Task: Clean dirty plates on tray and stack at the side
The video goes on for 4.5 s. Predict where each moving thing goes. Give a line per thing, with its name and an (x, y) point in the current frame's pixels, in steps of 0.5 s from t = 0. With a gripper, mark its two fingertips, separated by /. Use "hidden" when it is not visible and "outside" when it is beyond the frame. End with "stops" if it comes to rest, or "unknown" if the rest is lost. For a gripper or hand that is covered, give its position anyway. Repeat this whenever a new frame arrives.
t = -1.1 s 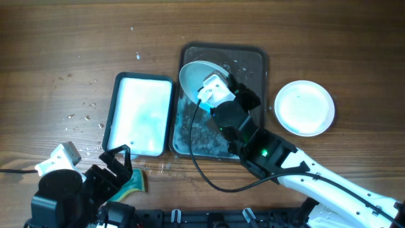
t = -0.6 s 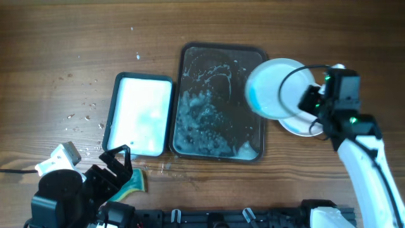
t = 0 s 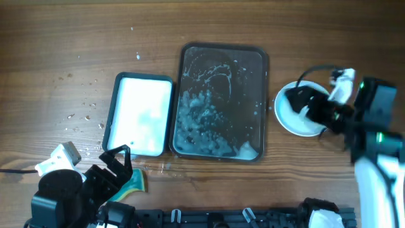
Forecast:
robot's left gripper: (101, 171)/(127, 149) (101, 170)/(127, 148) (101, 170)/(127, 148) (101, 170)/(127, 149) (105, 135)/(131, 126) (117, 122)/(141, 119) stops
robot's right gripper: (285, 93)/(307, 102) (264, 126)/(282, 130) (270, 126)/(301, 114) stops

